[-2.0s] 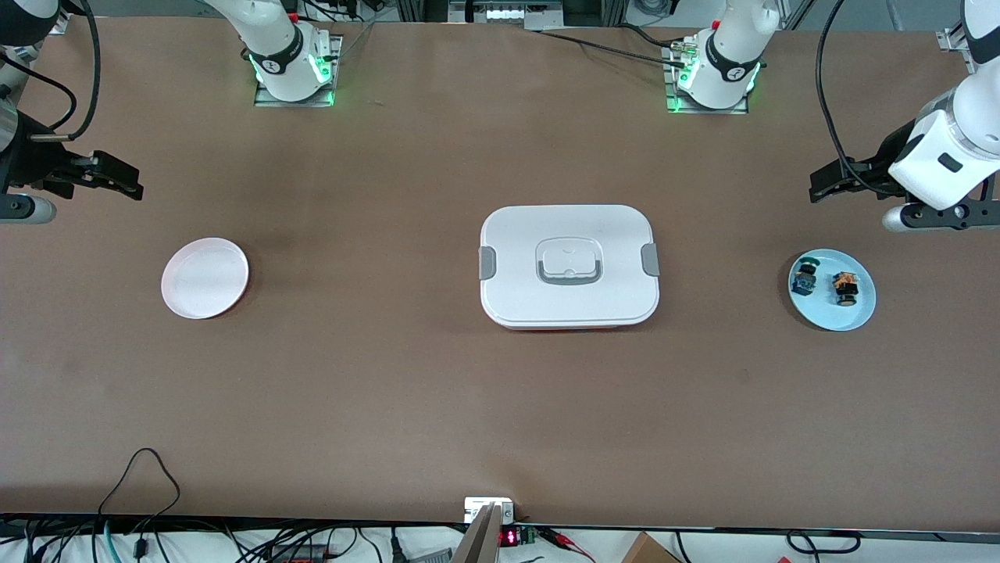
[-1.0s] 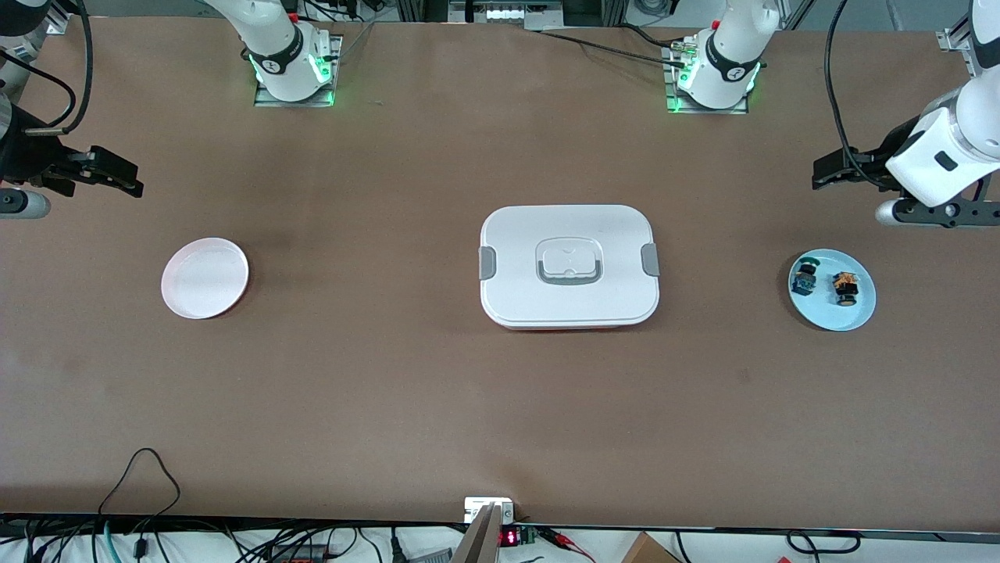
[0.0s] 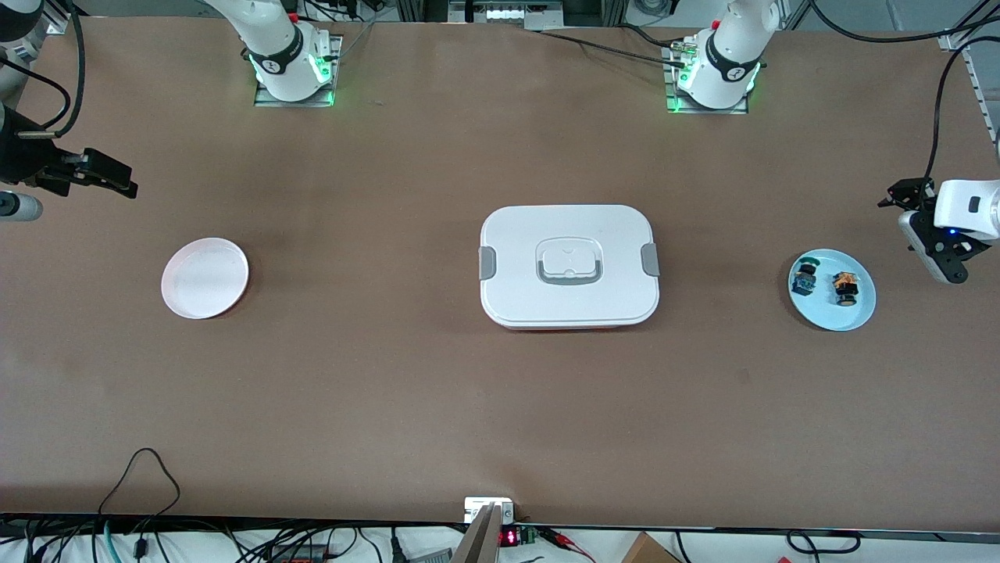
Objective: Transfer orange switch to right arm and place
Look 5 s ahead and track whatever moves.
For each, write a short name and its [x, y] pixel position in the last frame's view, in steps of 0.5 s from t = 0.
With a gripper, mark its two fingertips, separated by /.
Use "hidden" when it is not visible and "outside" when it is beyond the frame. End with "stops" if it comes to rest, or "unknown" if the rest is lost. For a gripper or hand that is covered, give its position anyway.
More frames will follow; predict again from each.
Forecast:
robot's left gripper: [884, 206]/[910, 247] [880, 237]/[891, 280] [860, 256]/[859, 295] [858, 259]/[856, 299] [853, 266]/[853, 304] [850, 270]/[850, 308] [848, 272]/[846, 309] [848, 272]/[849, 310] [845, 278]/[846, 316] stops

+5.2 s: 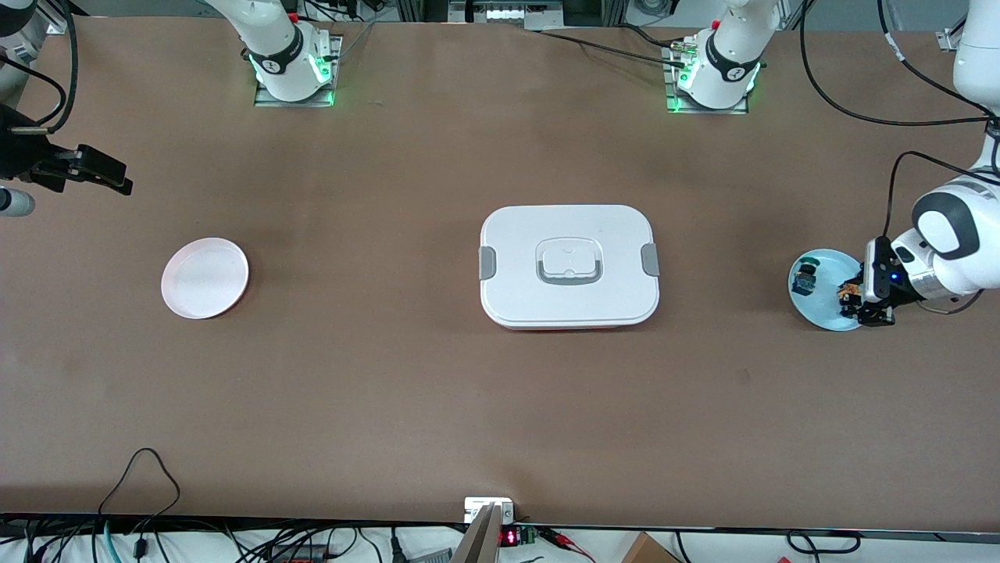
orange and black switch: [850, 299] [845, 303] [750, 282] [630, 255] [490, 233] [409, 211] [347, 195] [337, 192] [332, 192] stops
robot's left gripper: [848, 287]/[846, 316] [851, 291]/[843, 321] [770, 264]/[761, 299] [632, 227]/[617, 265] [490, 209]/[479, 254] [394, 199]/[393, 246] [336, 168]/[341, 217] [333, 167]/[339, 217] [322, 165]/[330, 216] stops
robot's right gripper: [65, 186]/[126, 189] [65, 186]/[126, 189] [65, 186]/[126, 190] [64, 190]/[125, 193] [124, 192]/[171, 187] [204, 190]/[231, 177] [257, 197]/[263, 187] [261, 194]/[243, 191] [275, 190]/[251, 189] [288, 191]/[266, 192] [308, 187]/[288, 187]

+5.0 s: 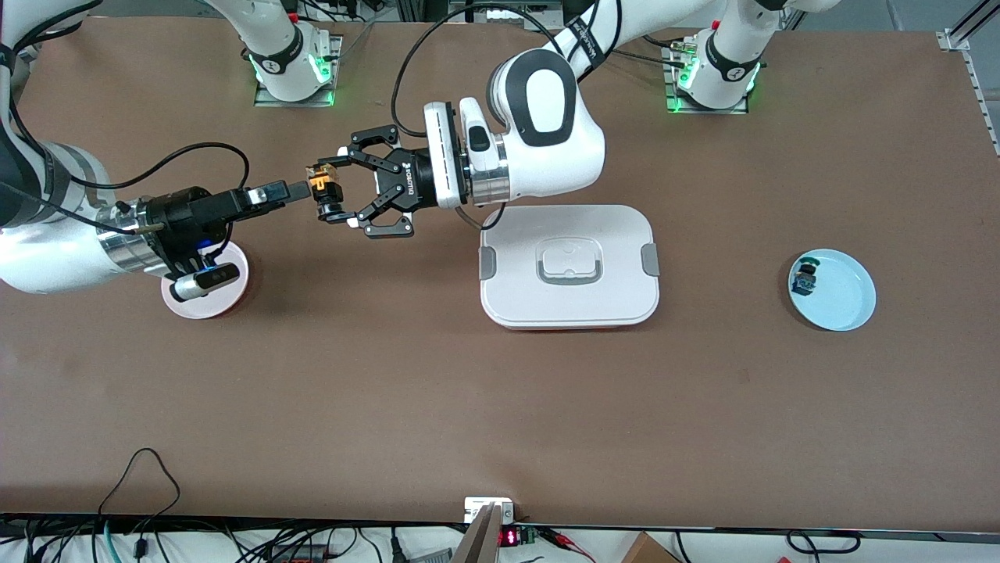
orange and black switch: [327, 195] [327, 195] [327, 195] [327, 195] [326, 193] [324, 191] [298, 192] [292, 192] [277, 199] [251, 220] [223, 246]
robot's left gripper: [319, 169]/[326, 218] [319, 170]/[327, 219] [319, 170]/[327, 220] [318, 169]/[326, 219] [323, 161]/[333, 228] [343, 183]/[354, 251] [523, 266]/[528, 340] [687, 293]/[688, 358] [764, 302]/[769, 361] [892, 309]/[908, 365] outside
robot's right gripper: [308, 187]/[288, 187] [324, 183]/[307, 182] [334, 180]/[324, 179] [334, 178]/[326, 177] [332, 176]/[325, 176] [332, 179]/[324, 179] [300, 174]/[291, 174] [298, 177]/[293, 176] [281, 183]/[284, 181] [237, 215]/[248, 211] [193, 254]/[206, 242]

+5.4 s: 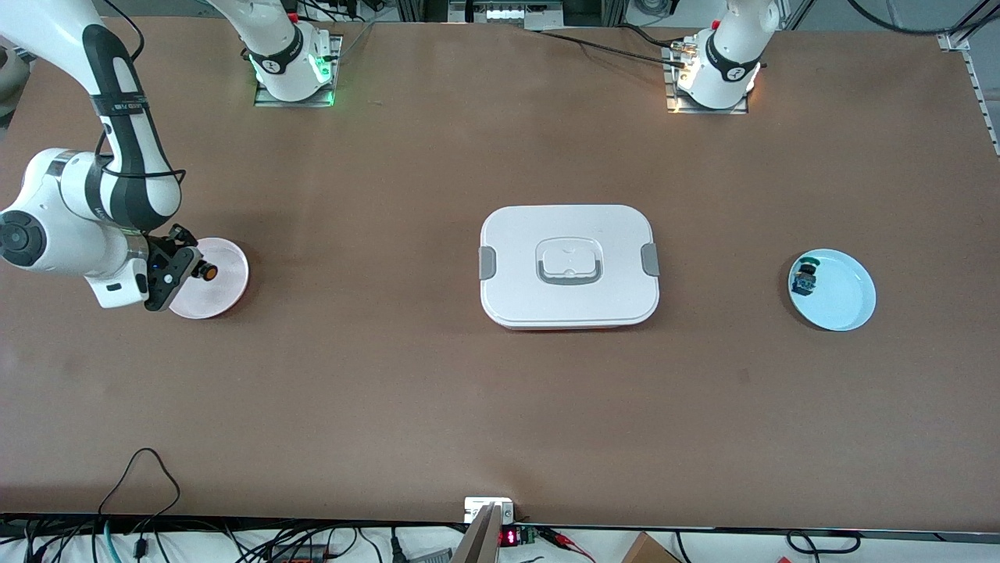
orange and black switch: [200, 267] [194, 281] [205, 280] [214, 275] [218, 275] [223, 277] [226, 276] [222, 271] stops
robot's left gripper: outside outside [960, 46]/outside [901, 129]/[966, 148] [846, 170]/[902, 185] [829, 169]/[885, 185] [824, 177]/[881, 182] [823, 177]/[880, 181] [819, 176]/[876, 180] [826, 192]/[883, 195] [838, 201]/[895, 202]
robot's right gripper: [185, 271]/[195, 256] [178, 292]/[185, 275] [190, 286]/[196, 270] [199, 282]/[205, 266] [203, 283]/[209, 267] [207, 284]/[213, 268] [211, 284]/[217, 268] [206, 280]/[212, 263] [206, 277]/[212, 260] [202, 281]/[211, 255] [172, 294]/[192, 256]

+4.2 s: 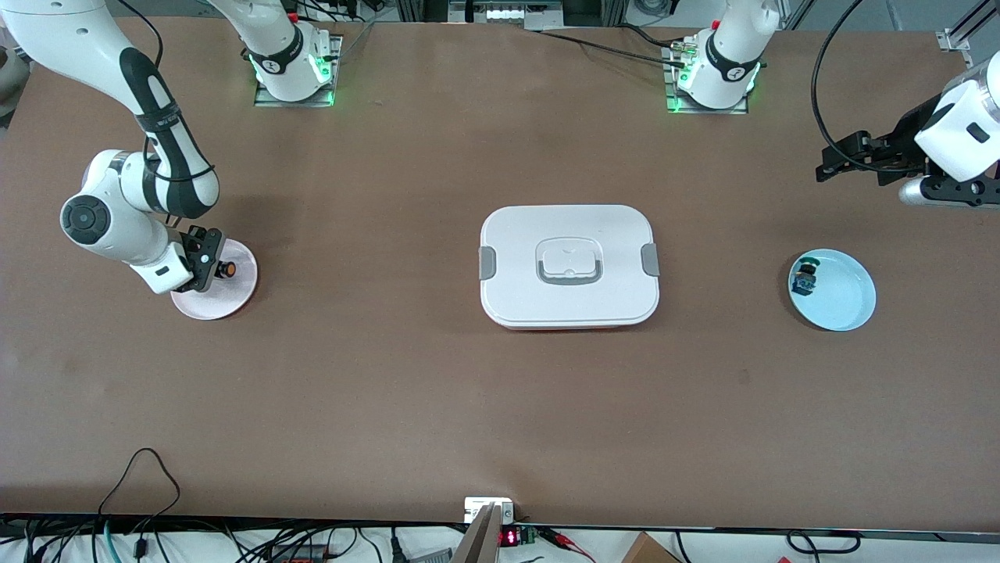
robot's left gripper: [819, 176]/[876, 180] [833, 200]/[891, 202] [851, 193]/[910, 194] [867, 190]/[926, 189] [867, 189]/[925, 188] [880, 191]/[944, 187] stops
robot's right gripper: [205, 276]/[211, 260] [193, 288]/[208, 252] [149, 296]/[177, 258] [134, 273]/[179, 248] [148, 238]/[198, 233] [98, 237]/[155, 235] [43, 204]/[107, 205] [51, 208]/[112, 212] [41, 193]/[103, 197] stops

